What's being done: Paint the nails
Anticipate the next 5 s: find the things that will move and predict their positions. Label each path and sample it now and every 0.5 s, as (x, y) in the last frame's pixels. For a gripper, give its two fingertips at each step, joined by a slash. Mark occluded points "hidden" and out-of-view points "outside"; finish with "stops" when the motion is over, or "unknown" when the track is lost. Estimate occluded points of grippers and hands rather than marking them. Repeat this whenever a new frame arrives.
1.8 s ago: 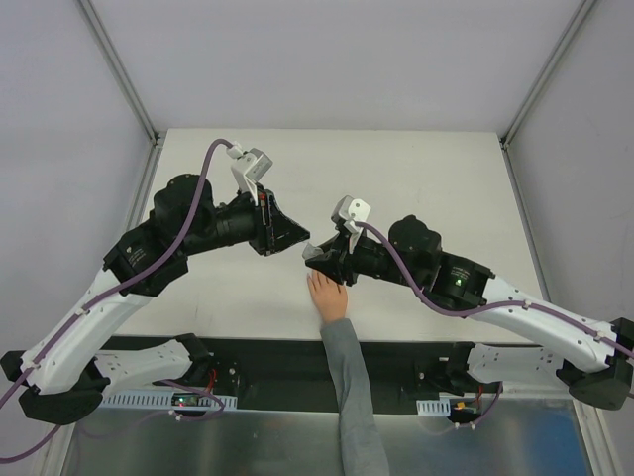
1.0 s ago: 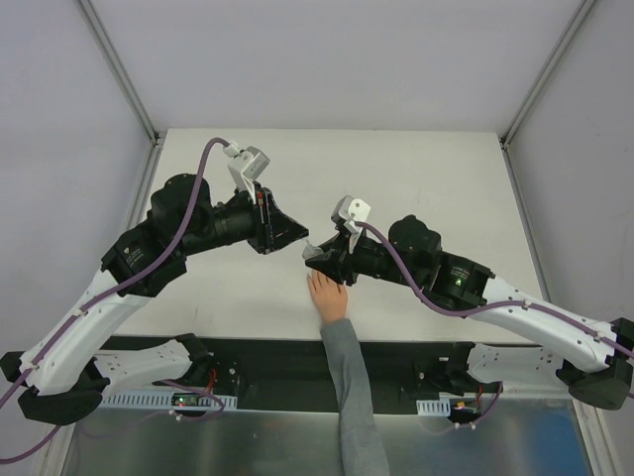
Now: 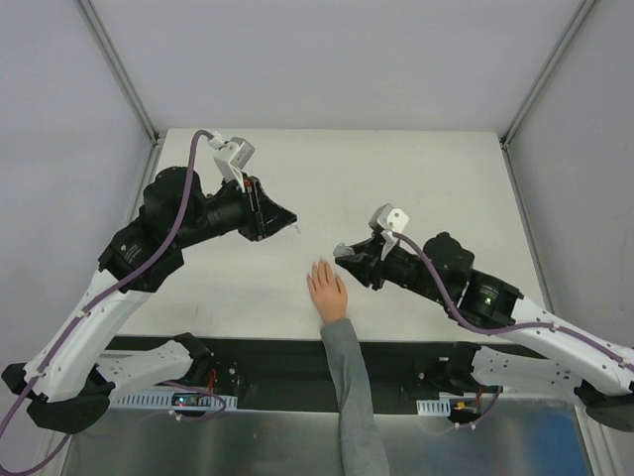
clear nail polish bottle: (344, 253) (407, 213) (418, 195) stops
white brush cap: (293, 220) (301, 243) (308, 251) (305, 256) (303, 260) stops
robot's left gripper: (293, 214)/(296, 215) (302, 239)/(306, 240) (309, 249)/(313, 249) (306, 255)/(309, 255) stops
robot's right gripper: (338, 256)/(343, 250) (401, 215)/(409, 212) (414, 198)/(421, 194) (413, 198)/(421, 195) stops

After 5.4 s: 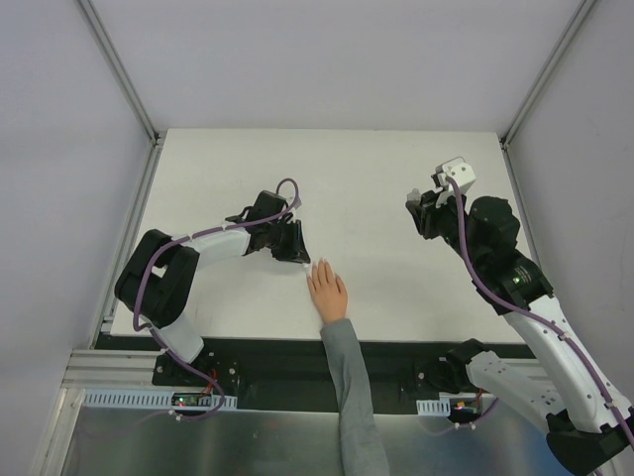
clear nail polish bottle: (415, 197) (414, 197) (413, 197) (413, 197) (414, 197) (414, 197) (412, 202) (404, 222) (391, 236) (398, 230) (402, 226)
white brush cap: (305, 262) (305, 262) (305, 261) (305, 261) (304, 261) (304, 259) (304, 249) (308, 234) (311, 249) (305, 257) (303, 260)
robot's left gripper: (306, 260)/(310, 260) (307, 260)/(310, 260) (307, 260)/(311, 259) (306, 259)/(310, 259) (305, 259)/(309, 258) (306, 257)/(310, 257) (304, 252)/(307, 251) (309, 228)/(312, 229) (313, 245)/(316, 246) (302, 257)/(306, 257) (304, 259)/(307, 259)
robot's right gripper: (410, 202)/(417, 199) (409, 202)/(417, 199) (408, 202)/(416, 199) (408, 202)/(416, 199) (409, 202)/(416, 199) (409, 202)/(416, 199) (407, 204)/(414, 201) (398, 226)/(405, 223) (384, 242)/(390, 238) (395, 233)/(401, 229) (396, 232)/(402, 227)

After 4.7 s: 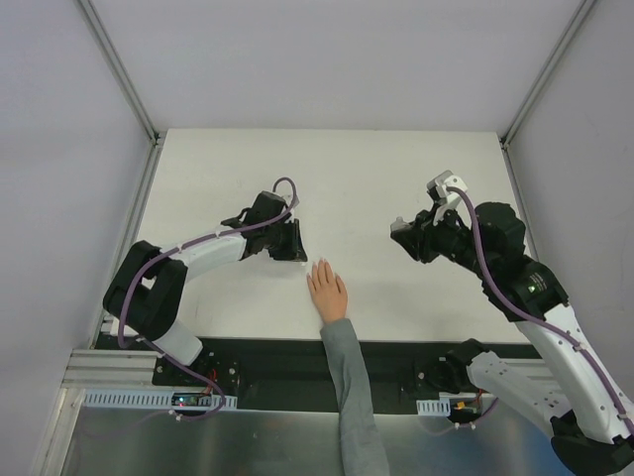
clear nail polish bottle: (400, 227) (402, 226) (403, 226) (403, 226) (403, 226) (403, 226) (403, 226) (402, 226) (395, 233) (370, 244) (361, 245)
white brush cap: (302, 260) (303, 261) (304, 261) (304, 262) (304, 262) (303, 262) (303, 261) (302, 258) (313, 245) (341, 216) (348, 221)
robot's left gripper: (303, 259)/(307, 258) (304, 260)/(308, 260) (305, 259)/(309, 259) (306, 261)/(310, 261) (305, 260)/(309, 260) (305, 260)/(309, 260) (305, 261)/(308, 260) (303, 257)/(307, 257) (314, 245)/(317, 245) (343, 205)/(345, 208) (352, 216)/(354, 219)
robot's right gripper: (394, 232)/(400, 228) (397, 231)/(403, 227) (397, 231)/(404, 227) (398, 231)/(404, 227) (398, 231)/(404, 226) (398, 231)/(404, 226) (398, 231)/(404, 226) (397, 231)/(403, 227) (390, 237)/(396, 233) (365, 249)/(369, 243) (357, 251)/(360, 244)

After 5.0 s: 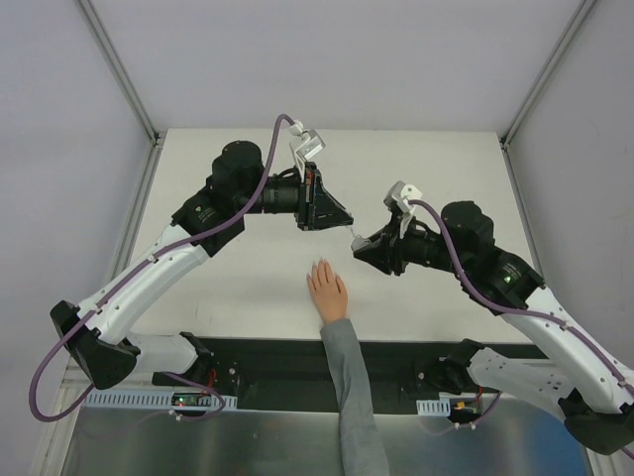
clear nail polish bottle: (361, 245) (358, 247) (356, 247) (356, 245) (355, 244) (354, 242) (353, 239) (352, 237) (352, 234) (355, 231) (355, 224)
robot's left gripper: (352, 215)/(354, 218) (350, 214)/(352, 217) (350, 214)/(352, 217) (350, 215)/(352, 217) (351, 215)/(353, 218) (352, 217)/(353, 220) (352, 218)/(354, 221) (352, 220)/(354, 223) (353, 221)/(354, 225) (349, 218)/(353, 230) (301, 197)/(314, 227)
robot's right gripper: (356, 251)/(360, 245) (353, 253)/(356, 247) (352, 253)/(356, 246) (351, 252)/(355, 245) (350, 251)/(354, 244) (349, 248)/(353, 242) (348, 245)/(352, 238) (346, 238)/(350, 232) (347, 237)/(351, 231) (346, 236)/(350, 229) (352, 231)/(356, 225)

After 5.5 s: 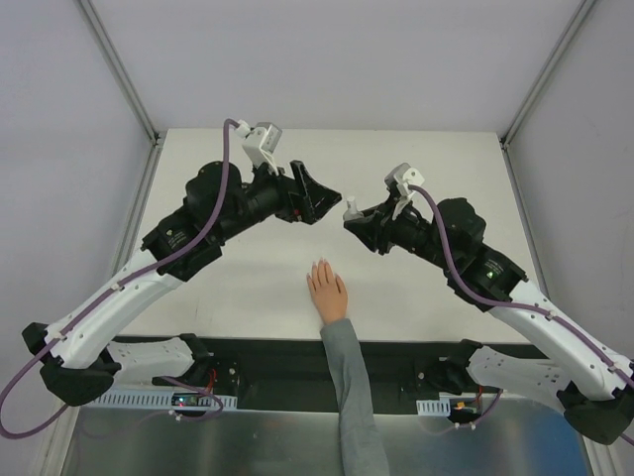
clear nail polish bottle: (354, 217) (354, 217) (355, 232) (355, 271) (355, 257) (358, 228) (359, 218) (361, 223) (358, 273) (354, 254) (354, 229)
white brush cap: (352, 206) (352, 206) (353, 221) (353, 258) (353, 245) (356, 216) (358, 206) (360, 212) (356, 261) (352, 242) (352, 217)
robot's left gripper: (313, 187)/(340, 195) (329, 188)/(353, 195) (352, 198)/(360, 202) (365, 254)/(364, 259) (359, 236)/(358, 271) (334, 189)/(352, 204) (347, 190)/(363, 200) (366, 210)/(368, 212) (364, 260)/(362, 268) (348, 208)/(359, 237) (349, 200)/(361, 209)
robot's right gripper: (347, 221)/(353, 215) (347, 220)/(352, 215) (346, 221)/(352, 216) (348, 268)/(348, 260) (348, 268)/(349, 260) (349, 232)/(353, 225) (352, 217)/(358, 212) (353, 226)/(358, 220) (353, 284)/(353, 275) (348, 260)/(349, 252) (346, 229)/(351, 223)

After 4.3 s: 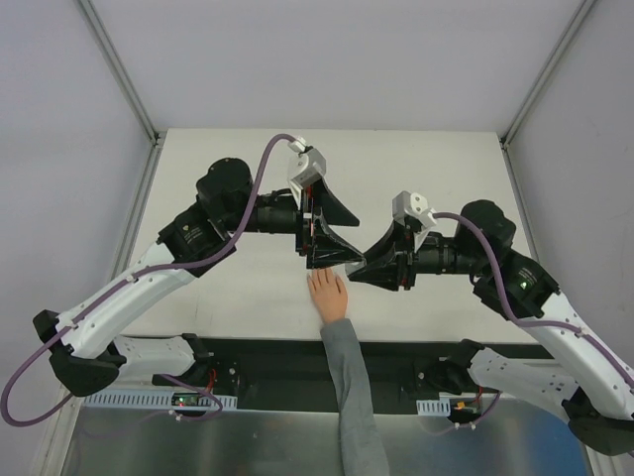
clear nail polish bottle: (356, 267) (352, 229) (359, 227) (357, 265) (356, 259) (361, 236) (360, 231) (362, 238) (362, 270) (359, 264) (362, 227)
white brush cap: (354, 255) (349, 217) (358, 216) (355, 251) (354, 246) (358, 224) (358, 220) hidden (357, 261) (356, 253) (359, 216)
robot's left gripper: (360, 222)/(364, 254) (341, 195)/(357, 210) (361, 210)/(364, 213) (362, 260)/(361, 264) (351, 230)/(347, 262) (330, 194)/(349, 213) (349, 201)/(368, 216) (362, 212)/(371, 220) (368, 255)/(368, 258) (356, 216)/(363, 250) (334, 185)/(357, 200)
robot's right gripper: (350, 273)/(351, 264) (345, 233)/(350, 227) (350, 226)/(355, 221) (350, 280)/(349, 272) (350, 266)/(351, 259) (356, 238)/(360, 232) (354, 236)/(359, 230) (356, 232)/(361, 226) (356, 270)/(358, 262) (353, 270)/(354, 262) (356, 228)/(361, 222)

